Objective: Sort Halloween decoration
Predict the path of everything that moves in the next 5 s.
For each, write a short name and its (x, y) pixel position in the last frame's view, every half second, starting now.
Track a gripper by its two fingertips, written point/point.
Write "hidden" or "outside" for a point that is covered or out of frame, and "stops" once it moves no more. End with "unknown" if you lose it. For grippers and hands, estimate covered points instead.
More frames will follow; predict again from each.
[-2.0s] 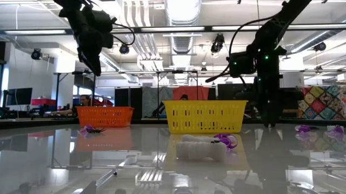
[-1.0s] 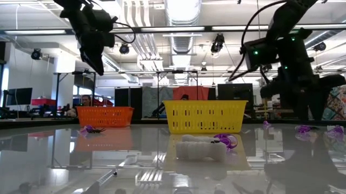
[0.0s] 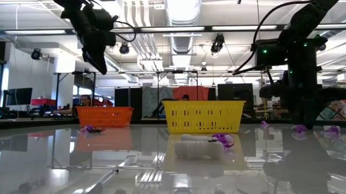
black toy spider: (306, 128) (300, 126) (280, 114) (234, 95) (210, 100) hidden hidden hidden hidden hidden hidden
robot's left gripper: (104, 74)/(105, 72) (104, 74)/(105, 72) (103, 74)/(104, 72) (105, 74)/(105, 72) (106, 73)/(106, 71) (103, 74)/(103, 72) (99, 74)/(100, 72) (83, 67)/(83, 61) (41, 63)/(40, 55) (10, 49)/(12, 40) outside
robot's right gripper: (311, 140)/(318, 139) (312, 138)/(312, 138) (288, 115)/(288, 115) (230, 87)/(230, 87) (208, 96)/(209, 96) (210, 103)/(210, 103) (214, 101)/(219, 103) (221, 94)/(227, 95) (225, 77)/(230, 78) (225, 76)/(229, 77) (229, 77)/(235, 78)

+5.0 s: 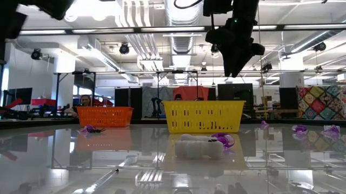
white plastic vampire teeth: hidden hidden hidden hidden hidden (28, 92) (102, 79) (134, 83) (154, 86) (167, 89) (169, 98)
robot's left gripper: outside outside outside outside outside (23, 91)/(24, 90) (120, 84)/(120, 83) (145, 84)/(145, 84) (161, 80)/(161, 80) (173, 86)/(173, 86) (179, 98)/(179, 96)
robot's right gripper: (228, 77)/(234, 78) (234, 76)/(238, 77) (241, 76)/(244, 76) (241, 76)/(244, 76) (241, 76)/(244, 76) (242, 76)/(244, 76) (238, 75)/(242, 75) (232, 75)/(237, 75) (227, 74)/(234, 75) stops

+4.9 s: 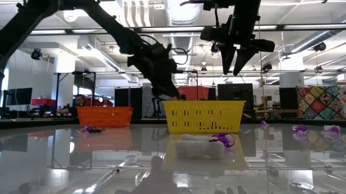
purple plastic ring: (299, 129) (299, 129) (299, 129) (299, 129) (300, 129) (301, 129) (281, 115) (249, 91) (207, 87) (163, 88) (138, 94)
robot's left gripper: (178, 96)/(179, 95) (177, 97)/(178, 95) (163, 87)/(162, 84) (157, 62)/(156, 59) (148, 43)/(147, 40) (147, 41)/(146, 38) (137, 45)/(137, 41) (129, 42)/(129, 38) (116, 46)/(116, 43) (103, 48)/(103, 47) (98, 58)/(98, 56)
robot's right gripper: (226, 74)/(234, 75) (227, 75)/(235, 76) (262, 82)/(271, 82) (291, 111)/(300, 110) (299, 127)/(304, 125) (303, 135)/(305, 134) (299, 122)/(299, 122) (255, 91)/(255, 91) (192, 79)/(192, 79) (157, 86)/(157, 86) (128, 89)/(128, 89)

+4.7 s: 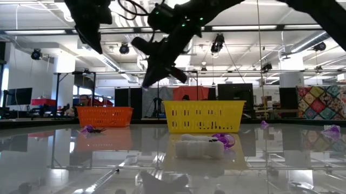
purple plastic ring: (145, 88) (134, 98) (125, 107) hidden hidden hidden hidden hidden hidden hidden hidden
robot's left gripper: (100, 53)/(100, 52) (97, 58)/(97, 56) (99, 58)/(99, 56) (99, 58)/(99, 56) (92, 62)/(92, 60) stops
robot's right gripper: (144, 87)/(144, 87) (125, 93)/(125, 93) (126, 103)/(126, 103) (121, 98)/(125, 101) (156, 79)/(160, 82) (198, 72)/(202, 72) (239, 76)/(243, 76) (287, 92)/(292, 91) (311, 113)/(318, 112) (331, 123)/(339, 122) (331, 137)/(337, 136)

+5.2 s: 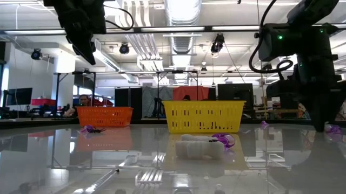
white plastic vampire teeth: (326, 127) (264, 101) (215, 87) (202, 98) hidden hidden hidden hidden hidden hidden hidden
robot's left gripper: (93, 64)/(93, 62) (92, 64)/(91, 62) (87, 65)/(86, 63) (87, 65)/(86, 63) (86, 66)/(85, 64) (71, 68)/(70, 65) (82, 64)/(80, 59) (109, 65)/(106, 60) (151, 72)/(149, 66) (158, 96)/(152, 90) (187, 117)/(180, 112)
robot's right gripper: (329, 133)/(330, 133) (261, 103)/(262, 103) (211, 86)/(212, 86) (197, 99)/(198, 99) (196, 98)/(203, 99) (211, 84)/(218, 85) (224, 72)/(231, 73) (229, 58)/(235, 60) (235, 53)/(241, 55) (237, 50)/(243, 52) (236, 49)/(243, 51)

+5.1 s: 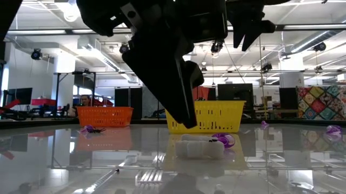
white plastic vampire teeth: (198, 140) (200, 140) (198, 137) (185, 130) (173, 123) (166, 109) (163, 91) (167, 88) (172, 90) (178, 97) (181, 99)
robot's left gripper: (191, 120)/(184, 115) (193, 121)/(186, 116) (196, 129)/(189, 124) (196, 147)/(192, 145) (164, 130)/(164, 130) (140, 98)/(140, 98) (157, 82)/(157, 82) (165, 86)/(165, 86) (170, 83)/(170, 83) (175, 95)/(175, 95) (178, 97)/(178, 97)
robot's right gripper: (236, 48)/(243, 51) (236, 46)/(242, 49) (235, 46)/(242, 49) (236, 46)/(242, 49) (236, 47)/(242, 49) (236, 47)/(242, 49) (240, 53)/(246, 55) (240, 53)/(248, 55) (241, 47)/(250, 50) (249, 45)/(261, 48) (267, 56)/(281, 56)

